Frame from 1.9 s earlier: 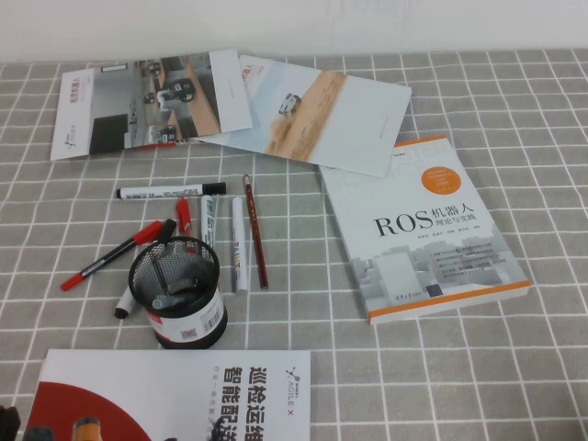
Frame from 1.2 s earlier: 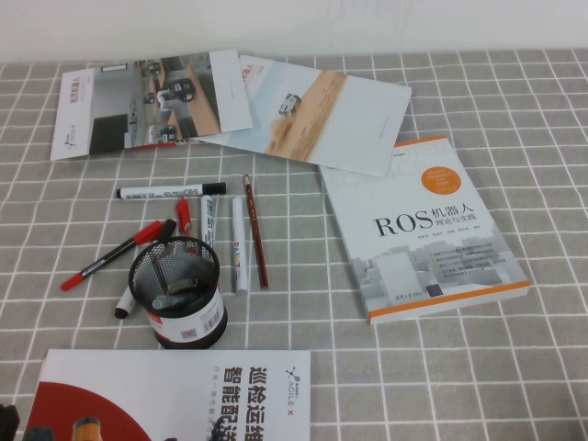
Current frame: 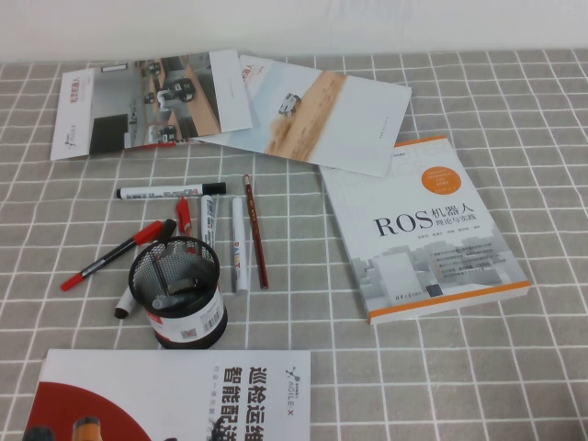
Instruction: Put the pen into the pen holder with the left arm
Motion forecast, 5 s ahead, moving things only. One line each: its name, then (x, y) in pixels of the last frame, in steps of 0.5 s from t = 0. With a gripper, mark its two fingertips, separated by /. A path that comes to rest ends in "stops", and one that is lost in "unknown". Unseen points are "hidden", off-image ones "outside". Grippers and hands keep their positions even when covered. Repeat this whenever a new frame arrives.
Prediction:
red and black pen: (111, 255) (111, 255) (111, 255) (111, 255) (111, 255) (111, 255) (111, 255) (113, 256) (104, 231) (92, 135) (89, 104)
robot's left gripper: outside (25, 272)/(25, 272) (34, 217)/(34, 217) (67, 207)/(67, 207) (97, 230)/(98, 231) (98, 238)/(111, 251) (112, 253)/(124, 267) (115, 255)/(120, 262) (109, 243)/(112, 247) (93, 128)/(97, 131) (88, 93)/(93, 95)

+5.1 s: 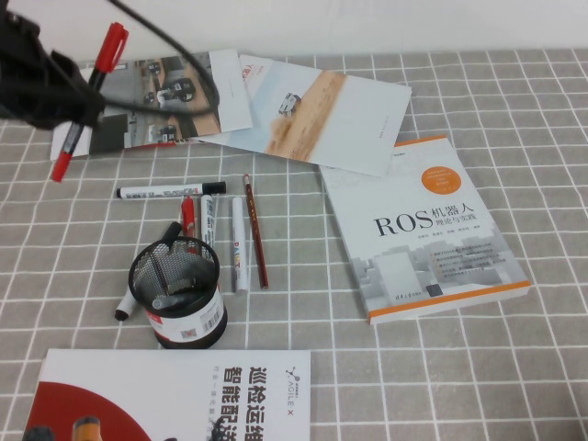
red and black pen: (89, 102) (116, 179) (144, 201) (164, 224) (181, 252) (189, 265) stops
robot's left gripper: (90, 98)/(96, 101) (111, 202)/(118, 204) (149, 199)/(155, 201) (157, 227)/(163, 228) (147, 229)/(168, 234) (135, 208)/(151, 211) (52, 242)/(52, 242) (5, 339)/(5, 339) outside outside outside

